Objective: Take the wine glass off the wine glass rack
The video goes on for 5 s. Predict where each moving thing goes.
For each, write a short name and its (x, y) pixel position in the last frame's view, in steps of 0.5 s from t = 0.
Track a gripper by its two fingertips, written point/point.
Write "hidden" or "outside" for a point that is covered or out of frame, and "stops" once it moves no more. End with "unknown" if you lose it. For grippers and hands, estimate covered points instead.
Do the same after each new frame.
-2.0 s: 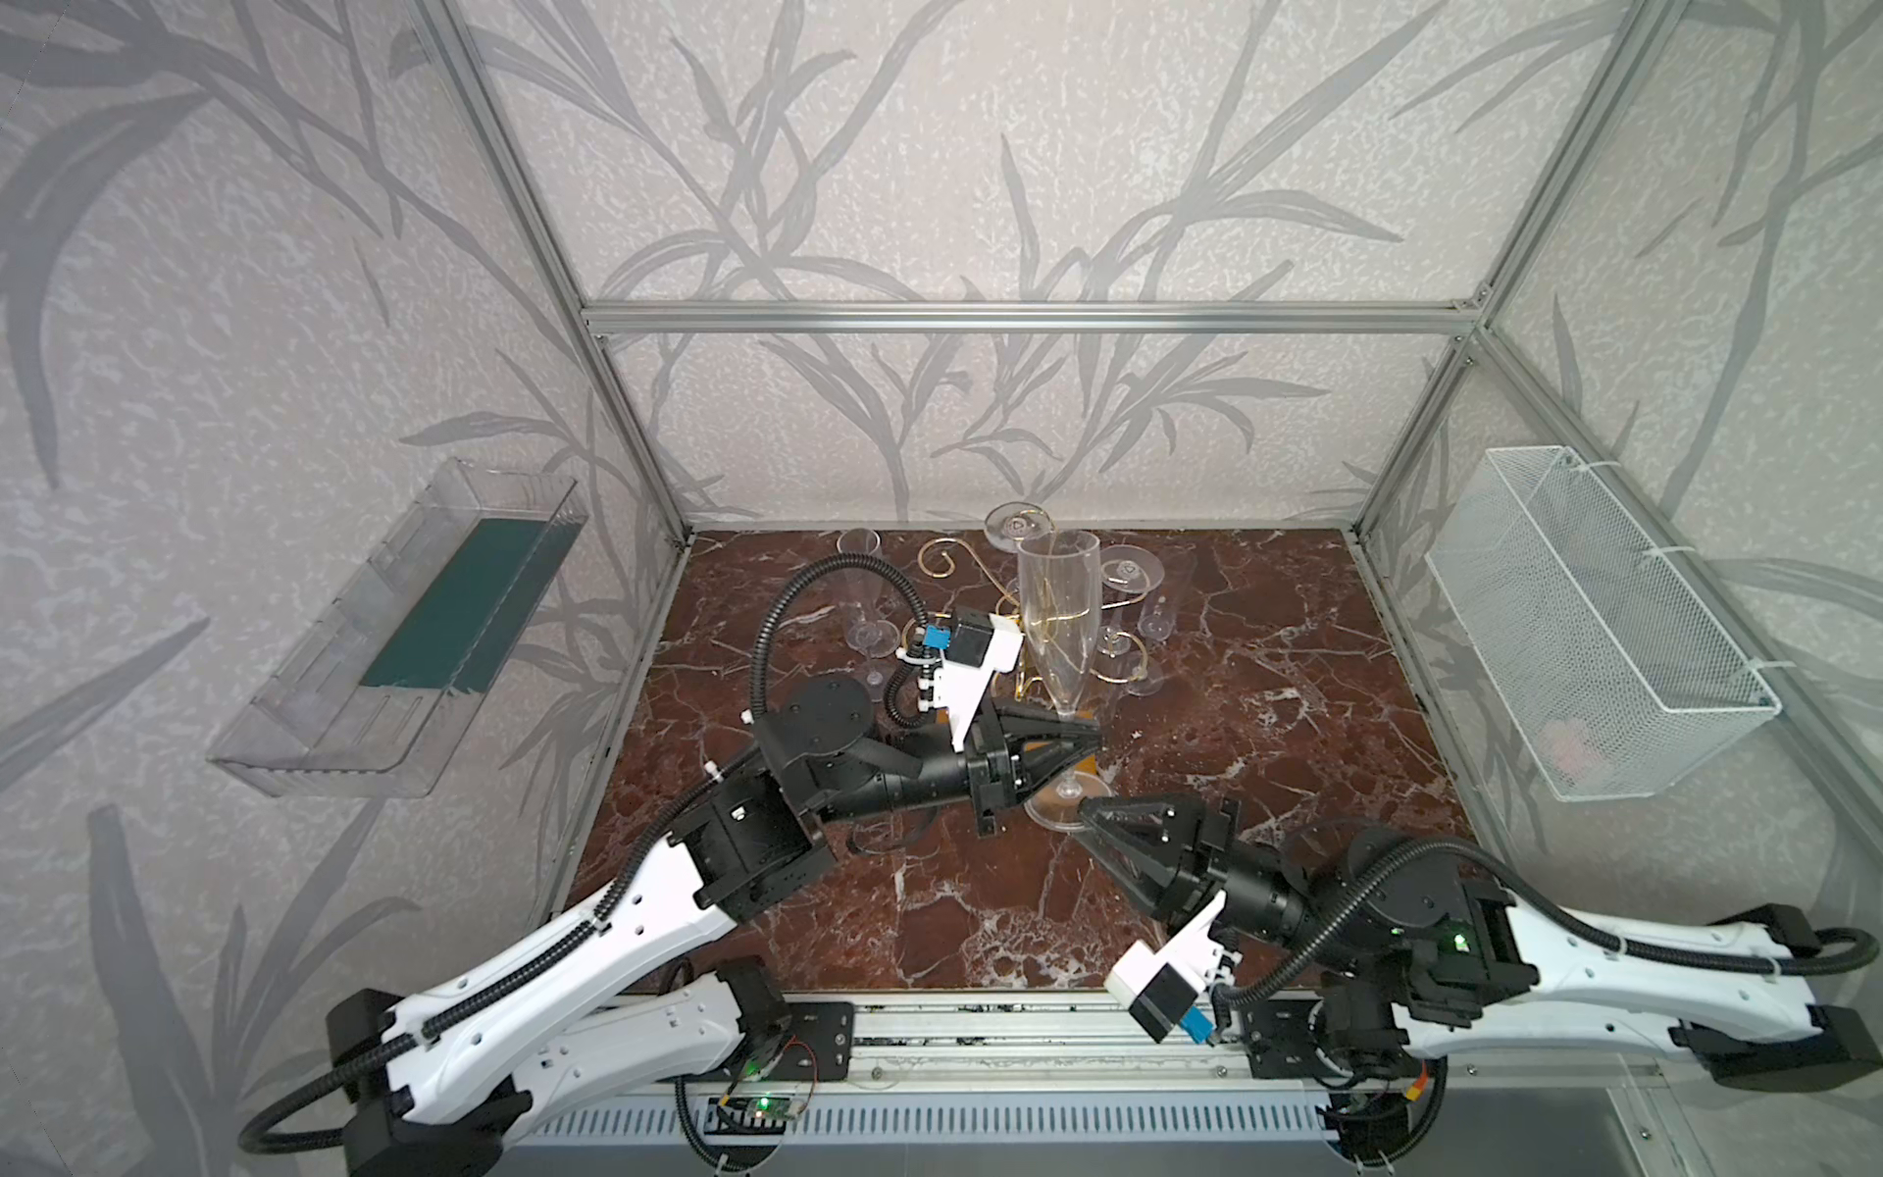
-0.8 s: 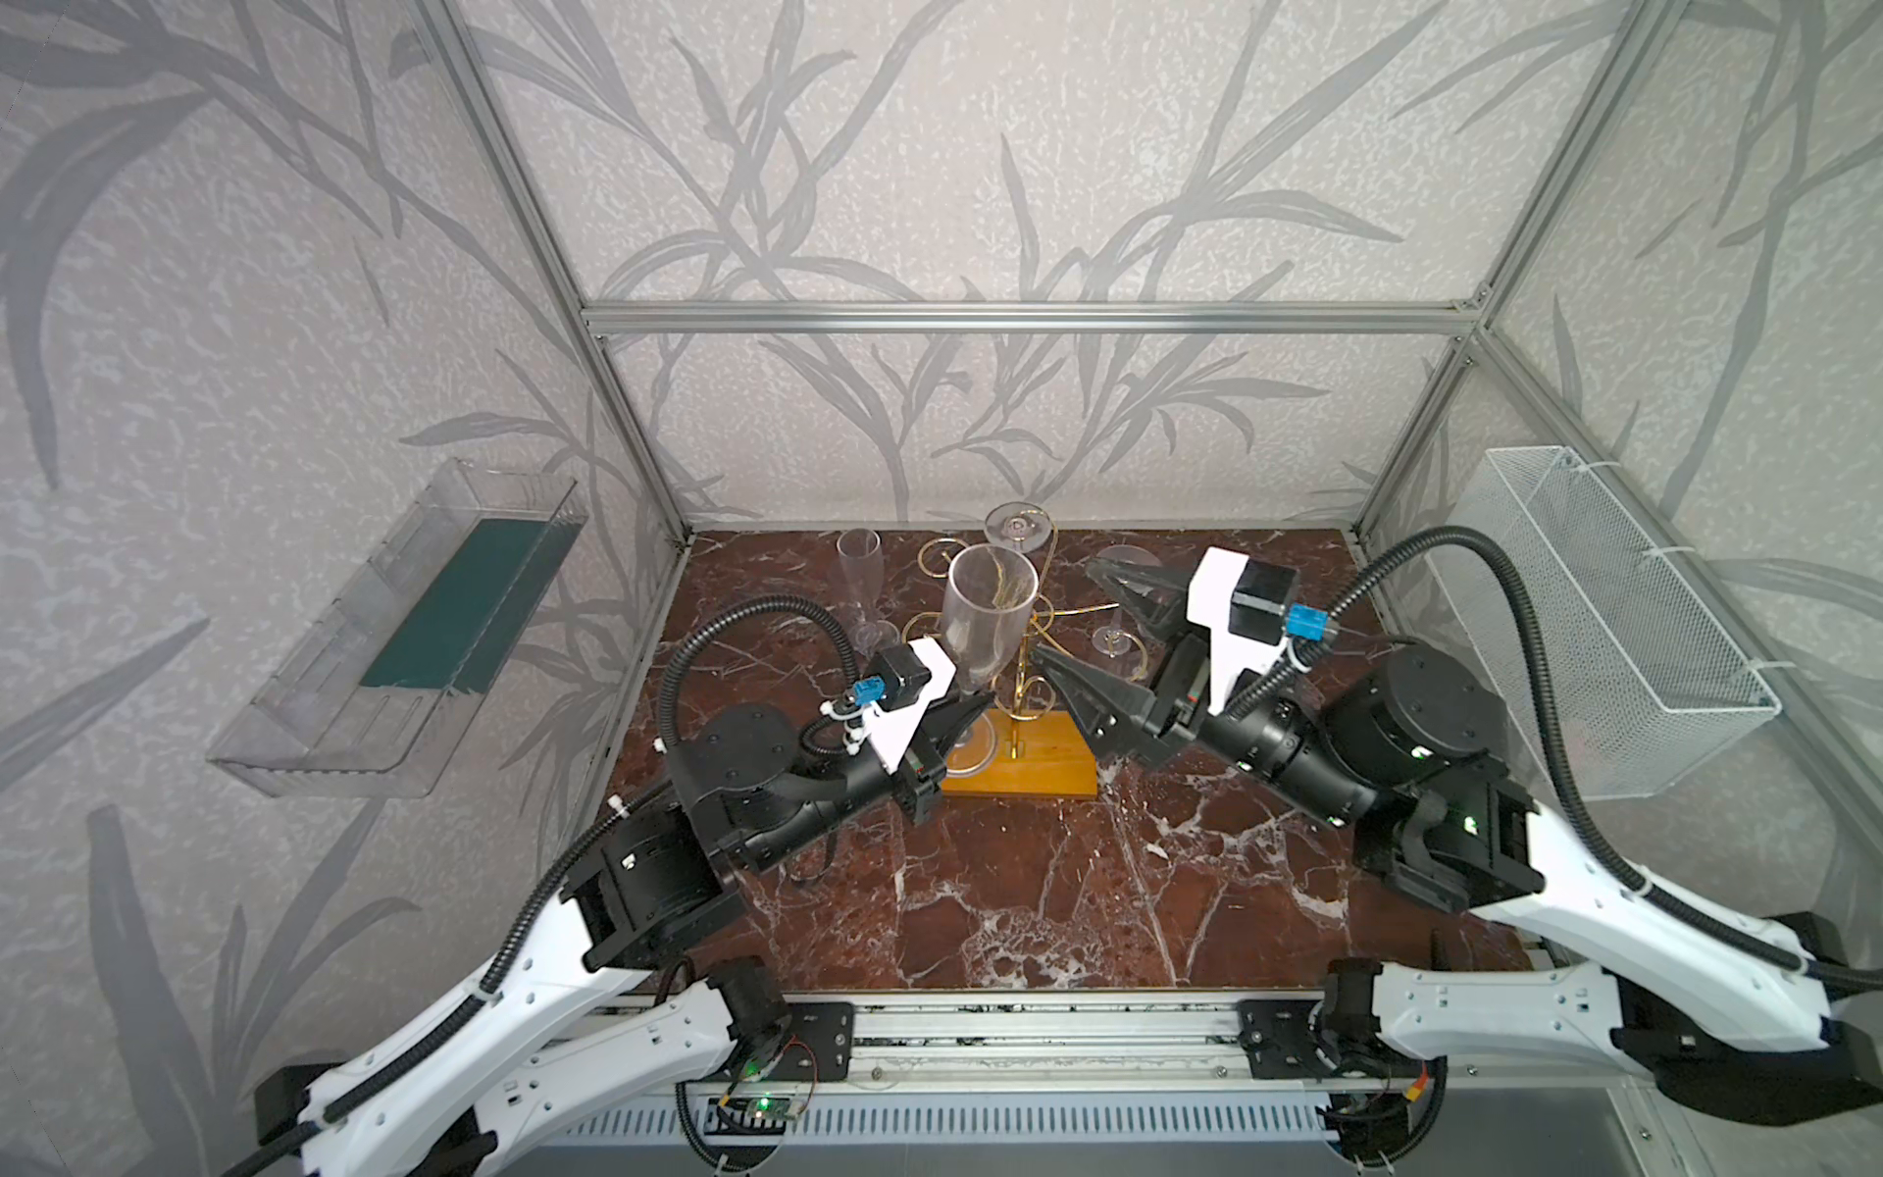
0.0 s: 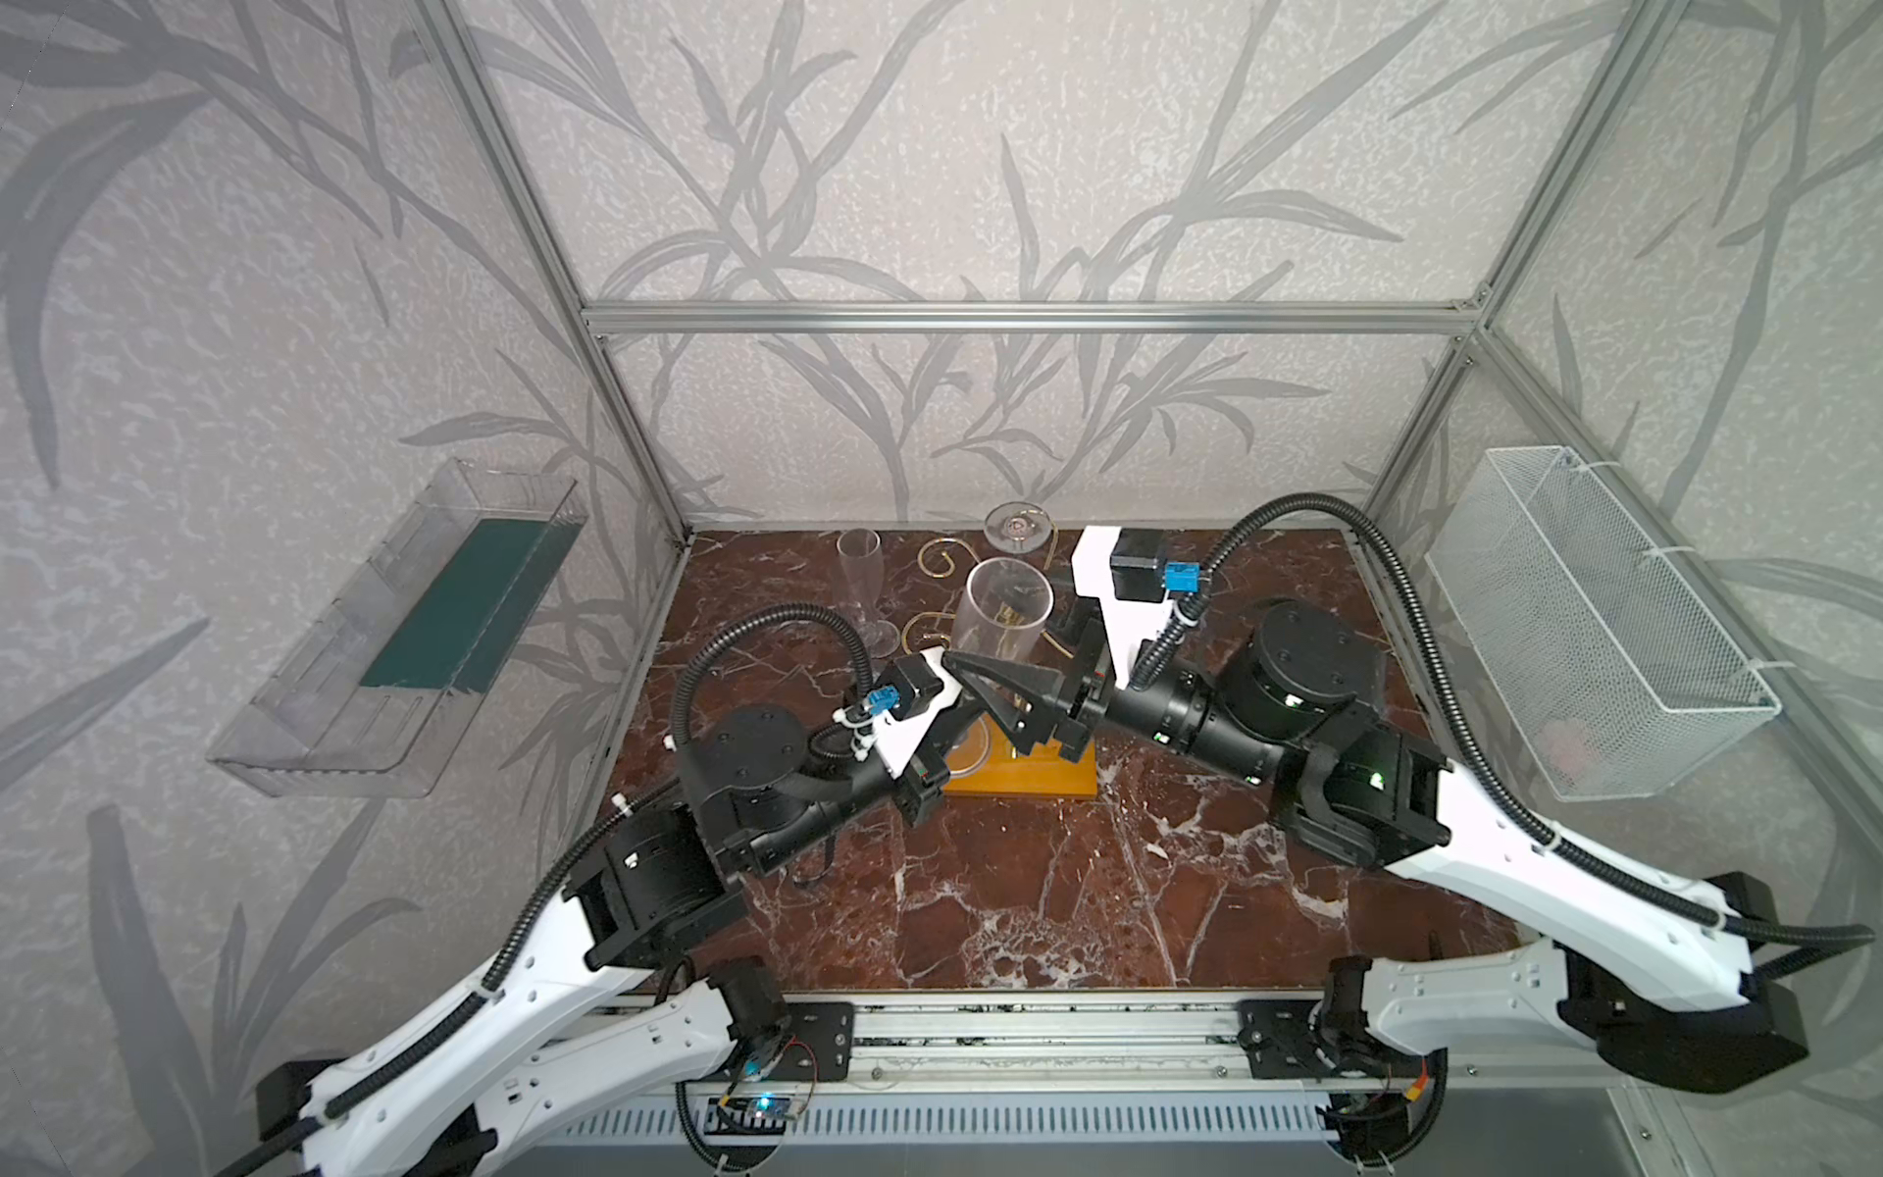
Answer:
clear wine glass: (989, 656) (992, 656) (1065, 689) (1139, 733) (1188, 754) (1187, 730) (1183, 707) (1165, 691) stops
left gripper: (989, 703)/(977, 694) (994, 703)/(968, 686) (962, 721)/(927, 674) (953, 719)/(909, 672) (950, 717)/(900, 670) (960, 713)/(908, 669) (968, 709)/(915, 668) (968, 706)/(914, 665) (963, 706)/(910, 665) (959, 706)/(907, 665) (947, 706)/(896, 665)
right gripper: (945, 659)/(1024, 609) (956, 639)/(1027, 615) (1041, 674)/(1100, 639) (1119, 721)/(1167, 695) (1168, 743)/(1210, 725) (1158, 712)/(1203, 701) (1150, 684)/(1196, 678) (1144, 671)/(1186, 665) (1143, 671)/(1187, 663) (1142, 671)/(1188, 662) (1150, 669)/(1201, 655)

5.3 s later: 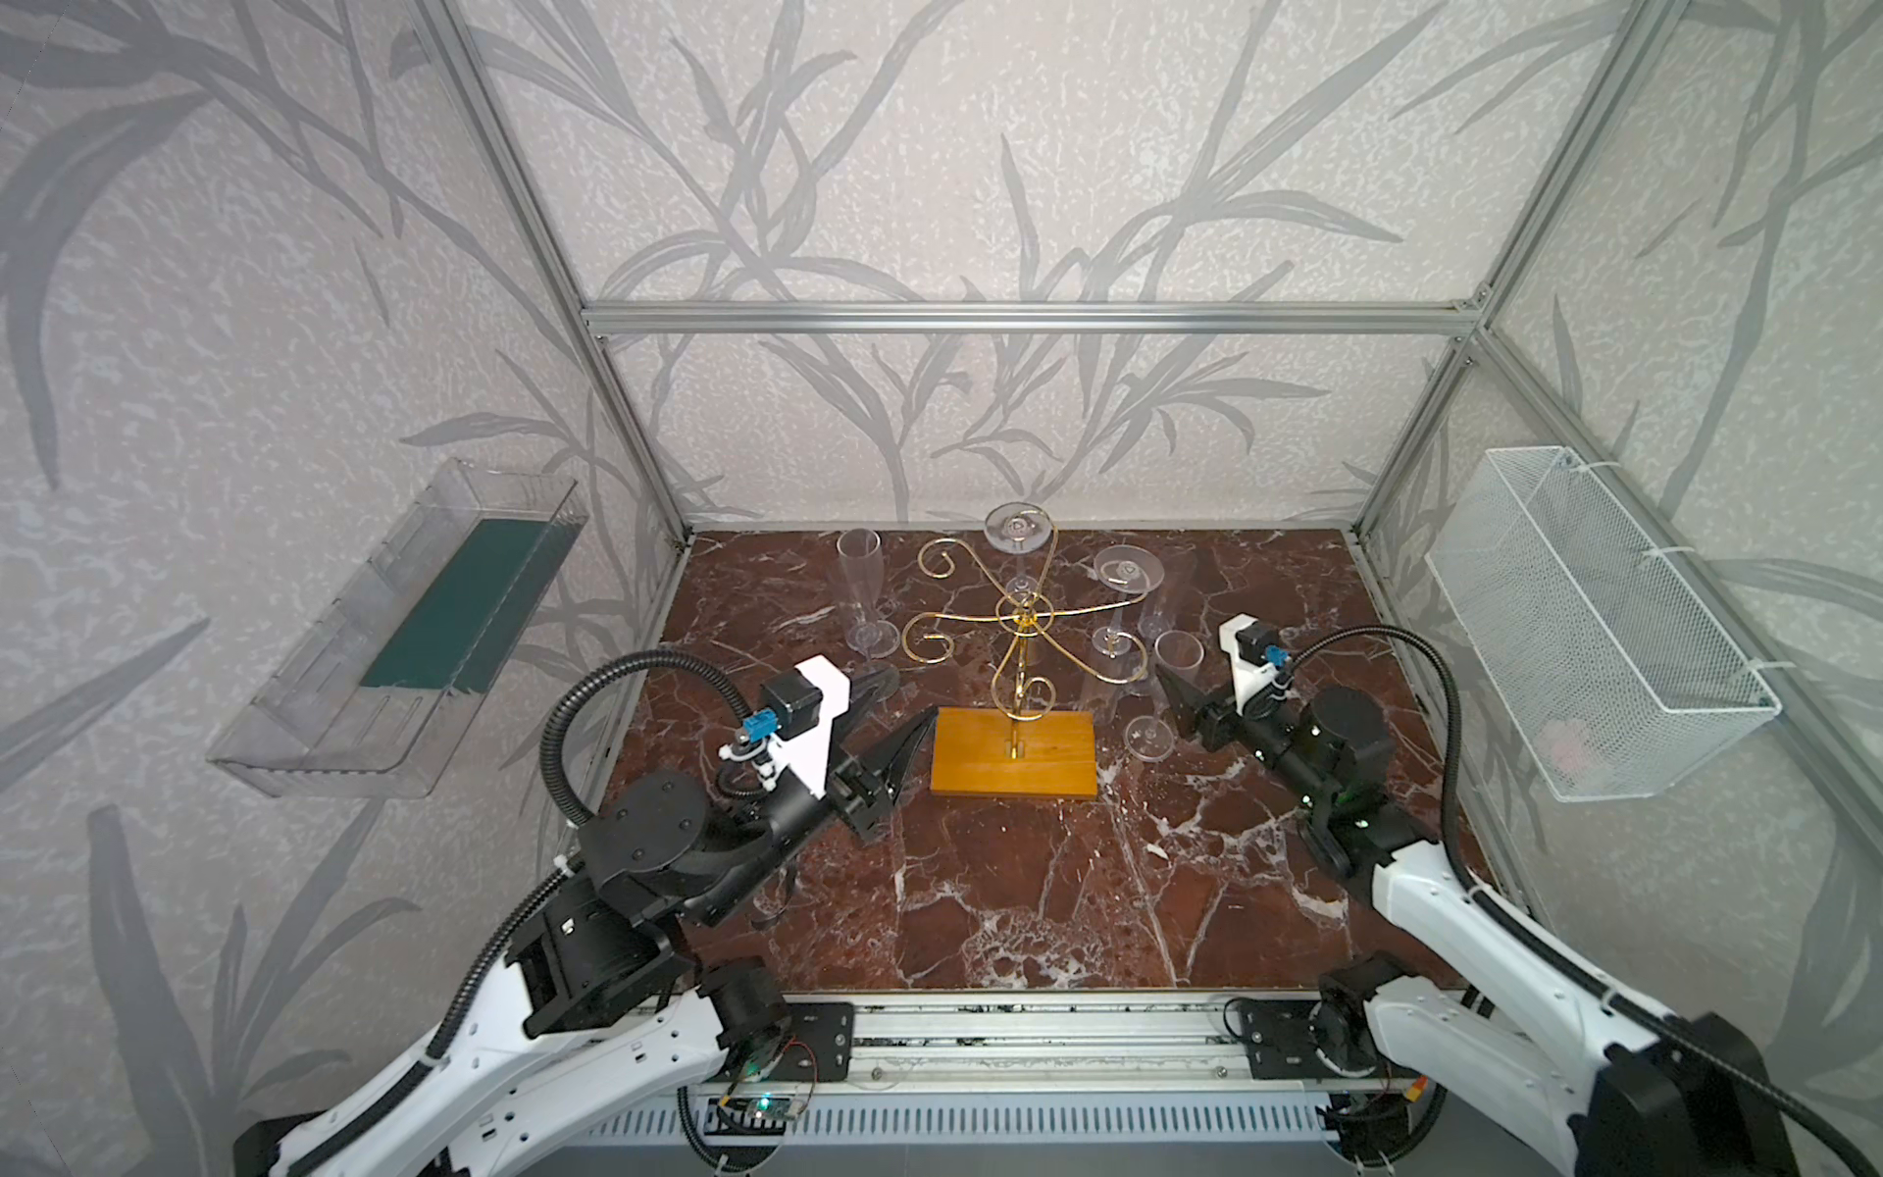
left gripper: (938, 706)/(889, 665) (920, 711)/(868, 679) (902, 719)/(850, 689) (889, 724)/(838, 691) stops
right gripper: (1156, 668)/(1209, 650) (1173, 594)/(1224, 581) (1164, 541)/(1205, 533) (1149, 535)/(1180, 527) (1141, 540)/(1164, 528) (1136, 544)/(1154, 531) stops

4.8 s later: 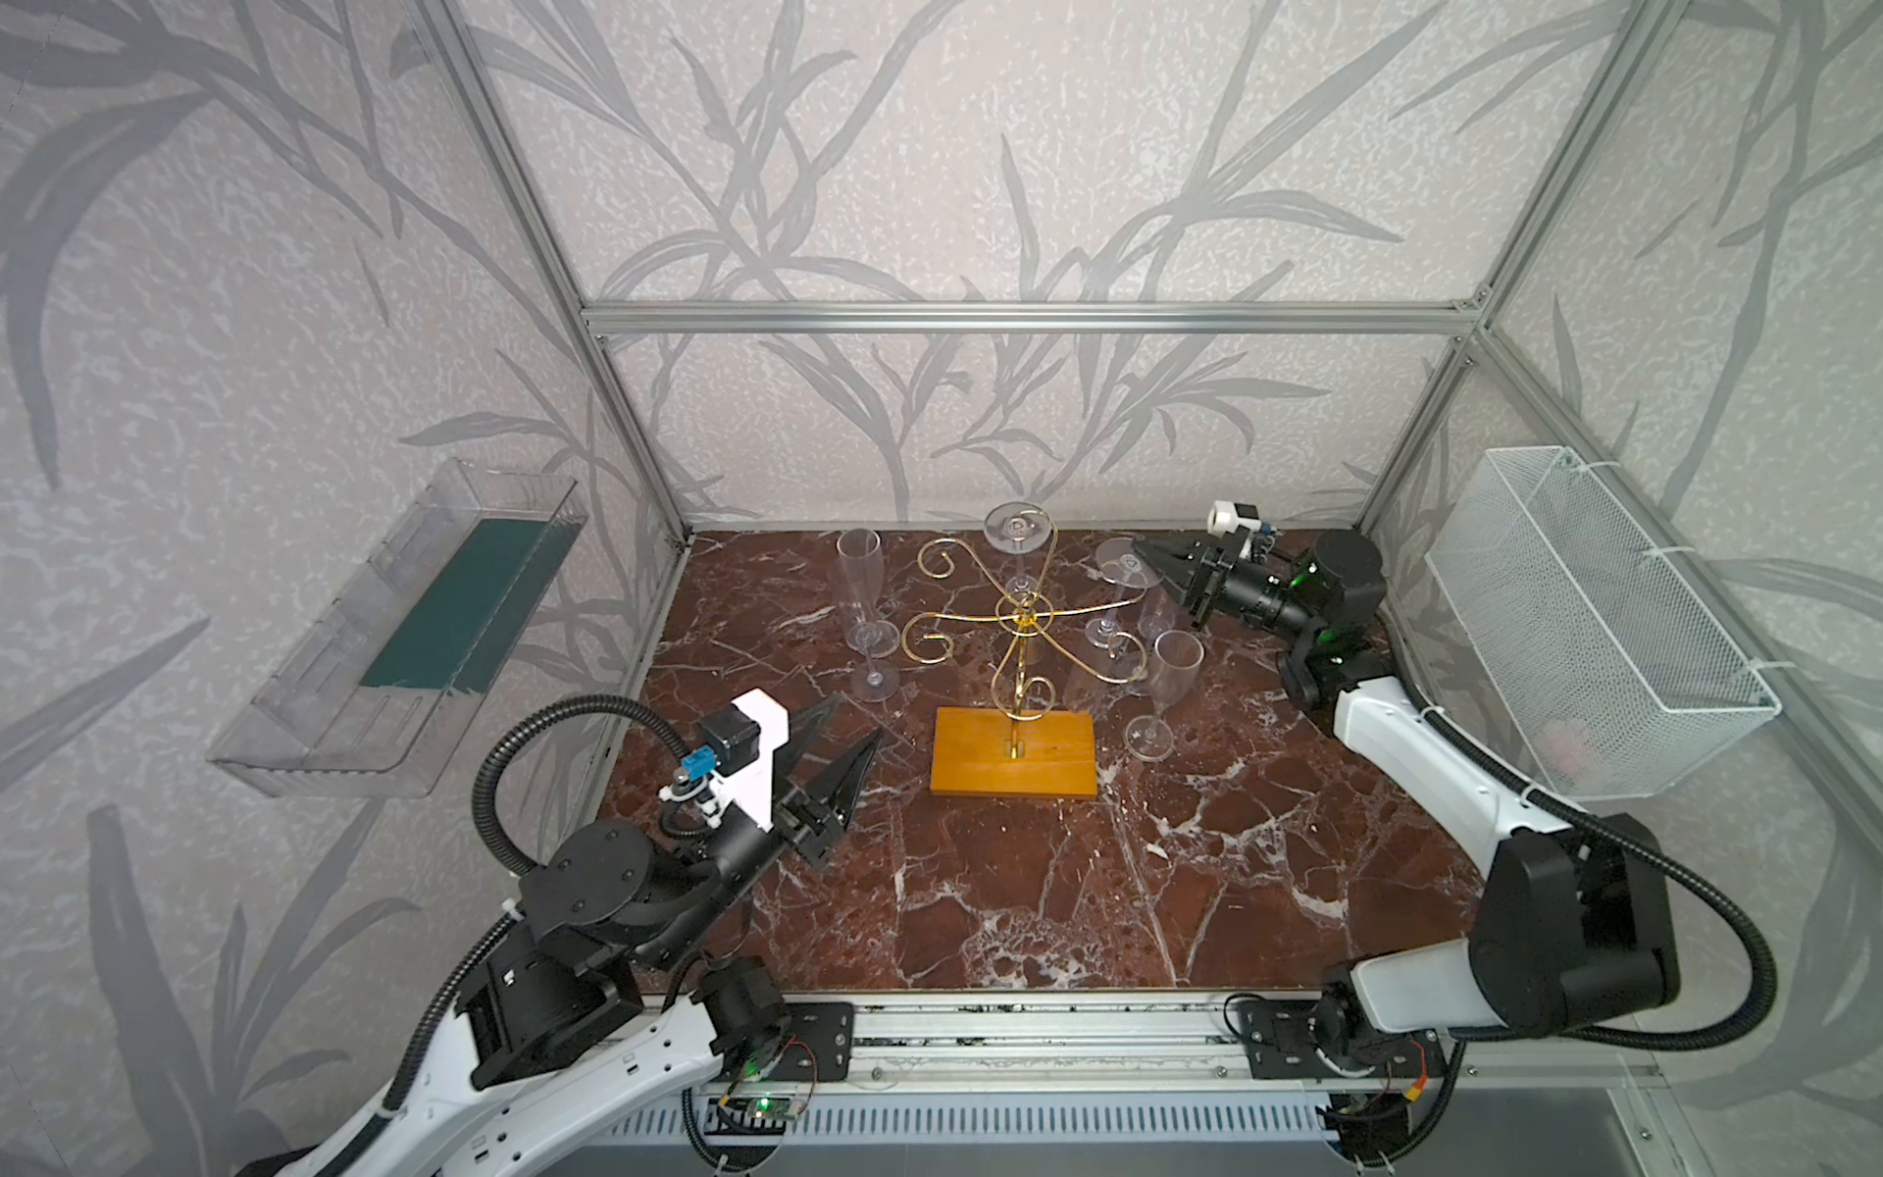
clear wine glass: (1112, 600) (1122, 608) (1100, 606) (1094, 556) (1119, 502) (1139, 483) (1141, 465) (1083, 530) (1071, 571) (1027, 603) (1015, 597)
left gripper: (886, 727)/(835, 694) (873, 732)/(826, 699) (869, 733)/(823, 701) (861, 736)/(818, 706) (863, 737)/(821, 704) (886, 727)/(838, 694) (933, 706)/(880, 671) (997, 715)/(962, 668) (1041, 724)/(1009, 674) (1045, 703)/(1021, 683) (1036, 703)/(1027, 691)
right gripper: (1130, 547)/(1141, 541) (1140, 550)/(1151, 544) (1115, 546)/(1126, 540) (1104, 492)/(1116, 486) (1119, 444)/(1130, 435) (1121, 486)/(1133, 474) (1048, 630)/(1056, 621) (1012, 718)/(1024, 706) (1003, 756)/(1012, 744) (977, 777)/(986, 768) (974, 786)/(983, 774)

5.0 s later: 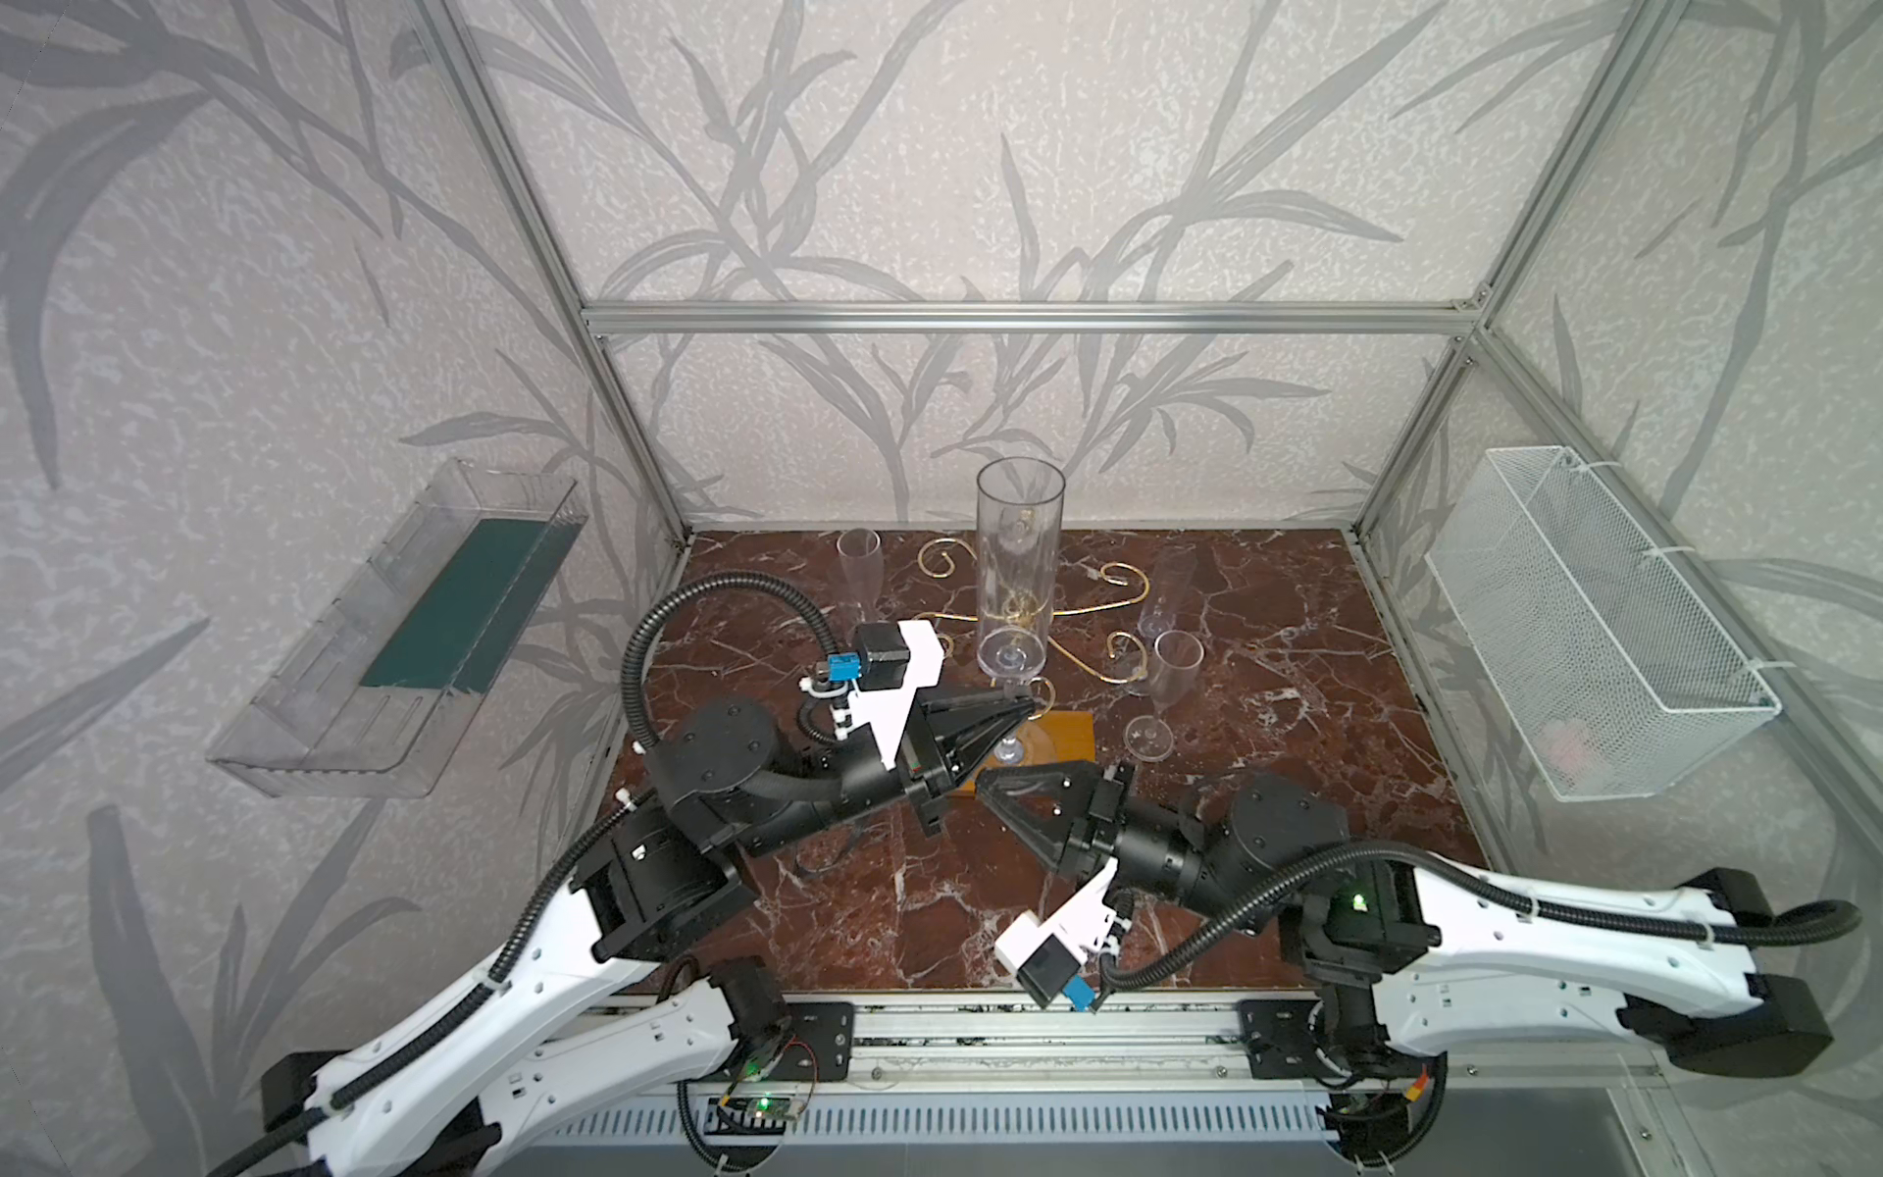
clear wine glass: (1015, 597) (956, 617) (897, 637) (882, 649) (896, 657) (909, 665) (915, 670) (926, 688) (939, 748) (922, 843) (873, 903)
left gripper: (1036, 703)/(1027, 691) (980, 711)/(970, 700) (925, 718)/(914, 709) (906, 723)/(894, 714) (911, 727)/(899, 718) (916, 731)/(904, 722) (917, 746)/(876, 718) (879, 763)/(820, 708) (817, 759)/(758, 706) (770, 749)/(705, 709) (754, 756)/(689, 721)
right gripper: (974, 786)/(983, 774) (985, 776)/(1012, 711) (996, 766)/(1042, 649) (973, 740)/(1032, 623) (928, 702)/(997, 621) (883, 665)/(961, 619) (865, 659)/(939, 633) (878, 686)/(939, 666) (894, 757)/(945, 735) (882, 863)/(922, 829) (849, 923)/(883, 883)

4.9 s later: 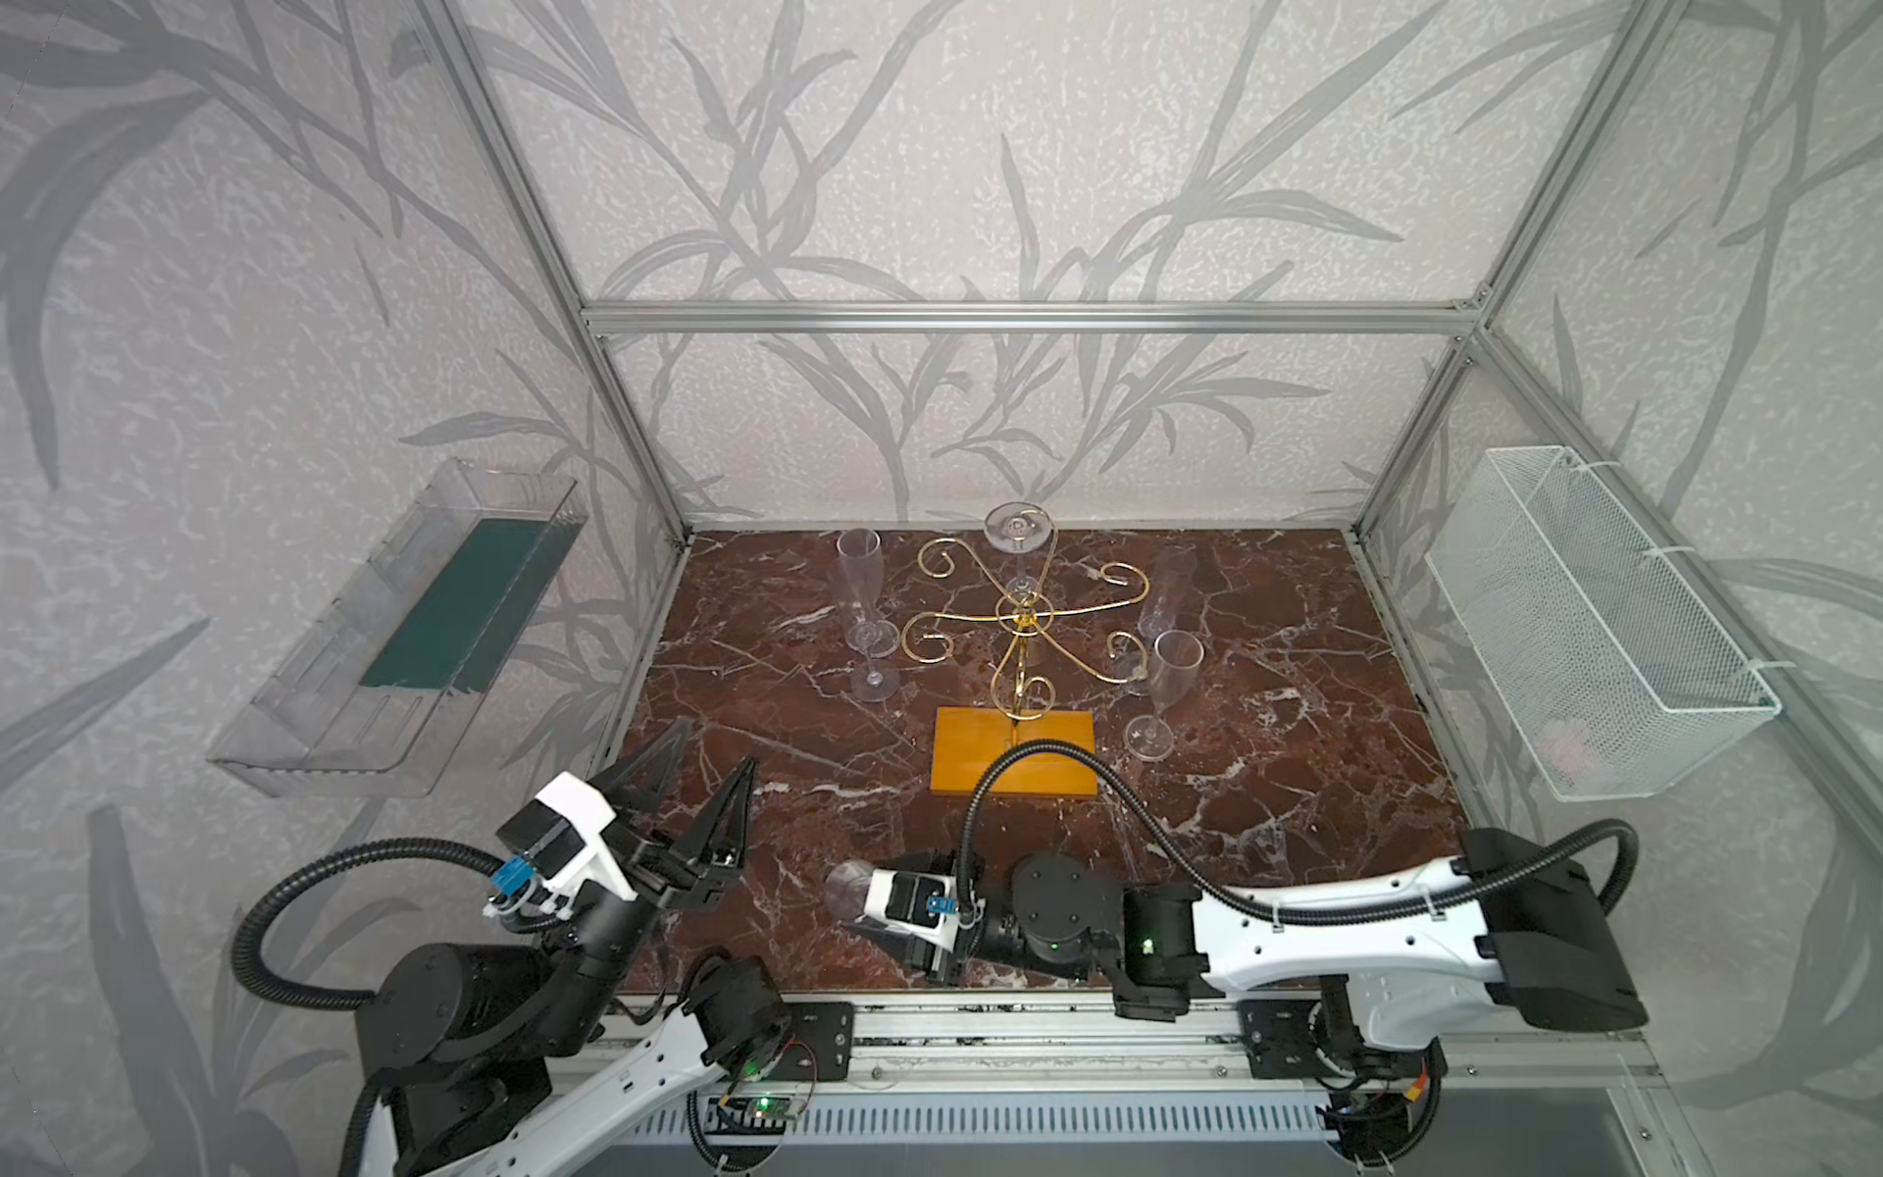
clear wine glass: (880, 906) (844, 889) (829, 821) (827, 761) (842, 728) (852, 712) stops
right gripper: (856, 927)/(889, 886) (821, 909)/(859, 874) (800, 831)/(844, 799) (792, 767)/(842, 745) (809, 731)/(862, 716) (820, 715)/(873, 702) (820, 706)/(882, 694) (817, 700)/(889, 689) (814, 693)/(895, 686) (810, 685)/(902, 682) (805, 675)/(908, 680)

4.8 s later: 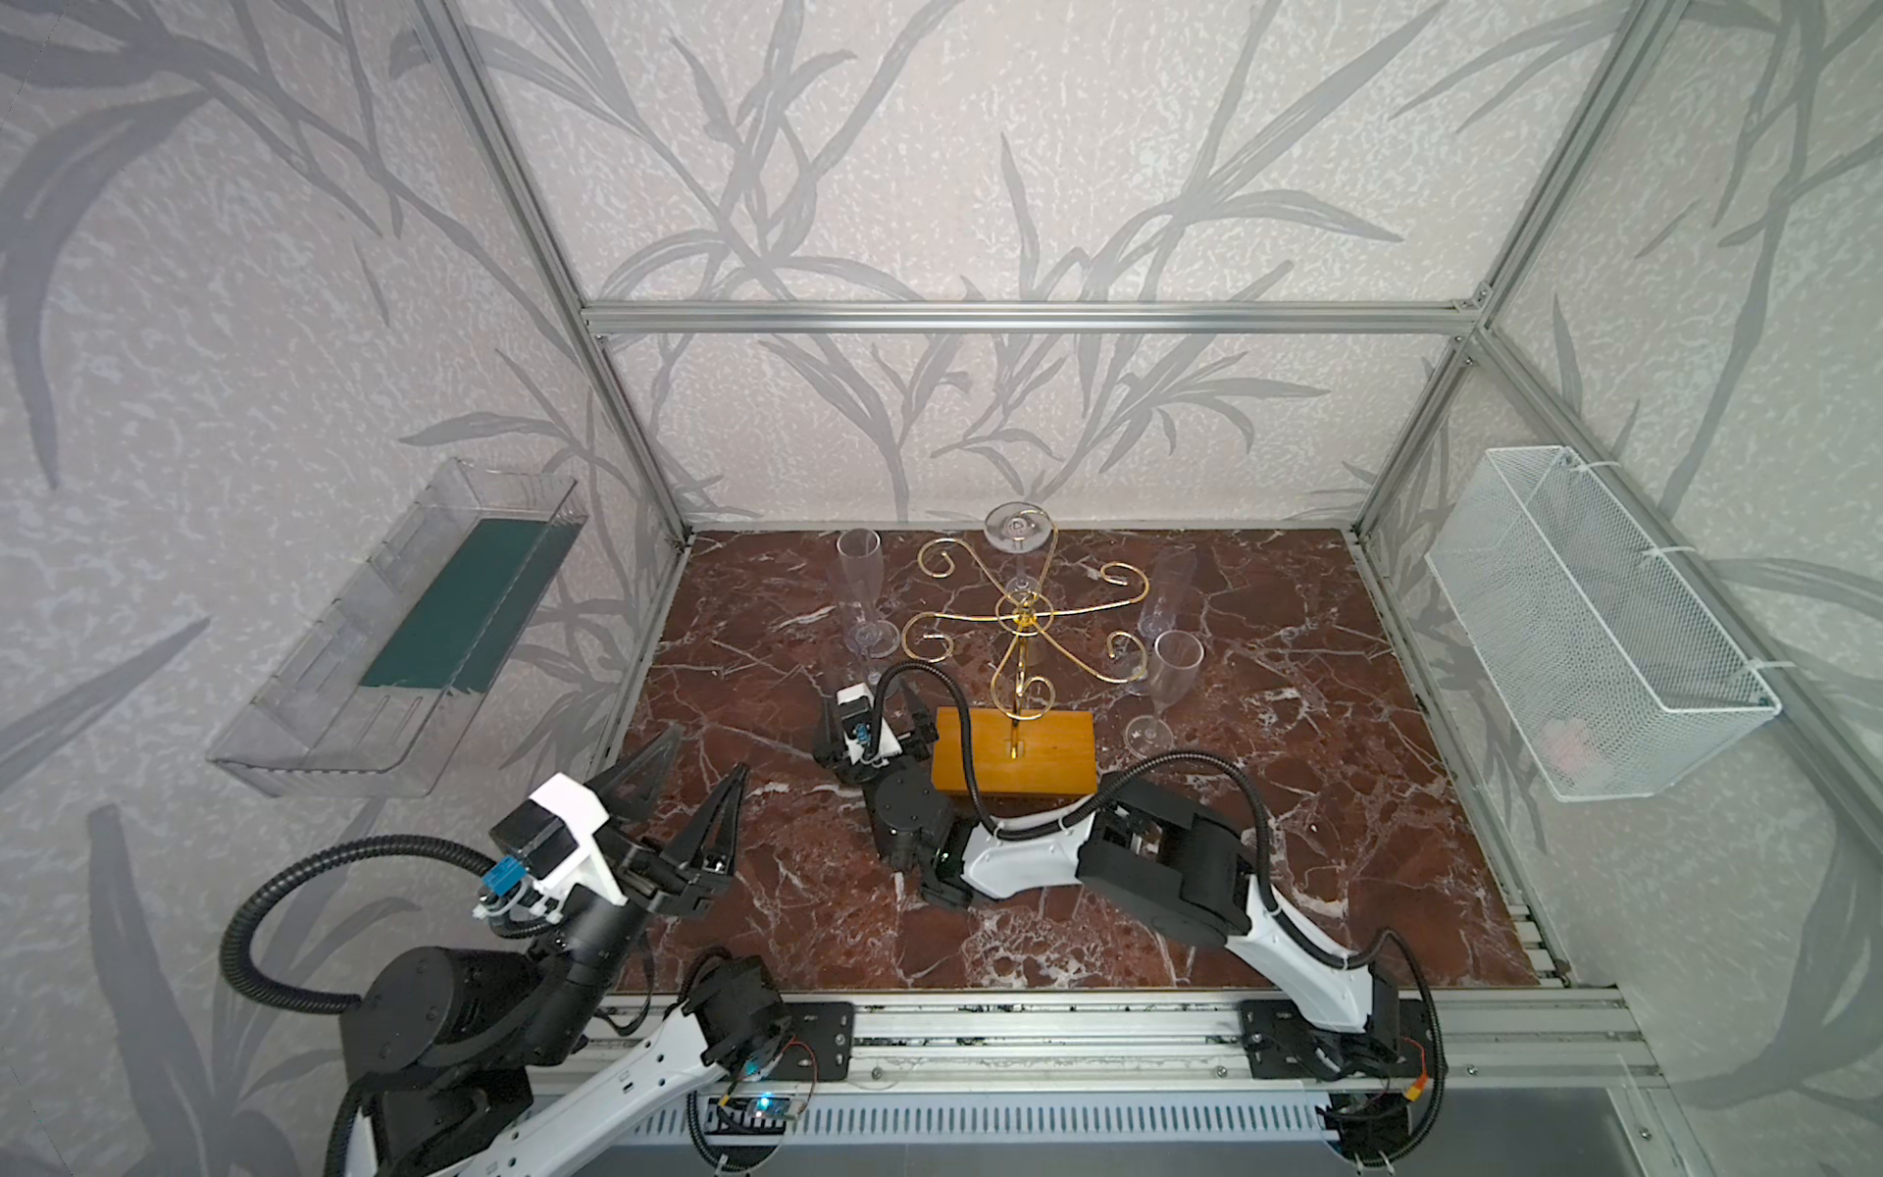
left gripper: (747, 762)/(680, 727) (747, 762)/(680, 727) (747, 762)/(680, 727) (743, 759)/(675, 722) (780, 708)/(698, 666) (848, 598)/(756, 553) (899, 465)/(834, 428) (972, 438)/(963, 429) (994, 483)/(986, 474) (1007, 496)/(998, 487) (1021, 512)/(1012, 503)
right gripper: (806, 677)/(906, 680) (803, 674)/(909, 680) (802, 693)/(921, 701) (802, 750)/(939, 731) (858, 822)/(975, 750) (964, 867)/(1043, 751) (1063, 851)/(1135, 739) (1088, 844)/(1164, 738) (1090, 761)/(1165, 683) (1107, 691)/(1187, 638) (1115, 694)/(1195, 641)

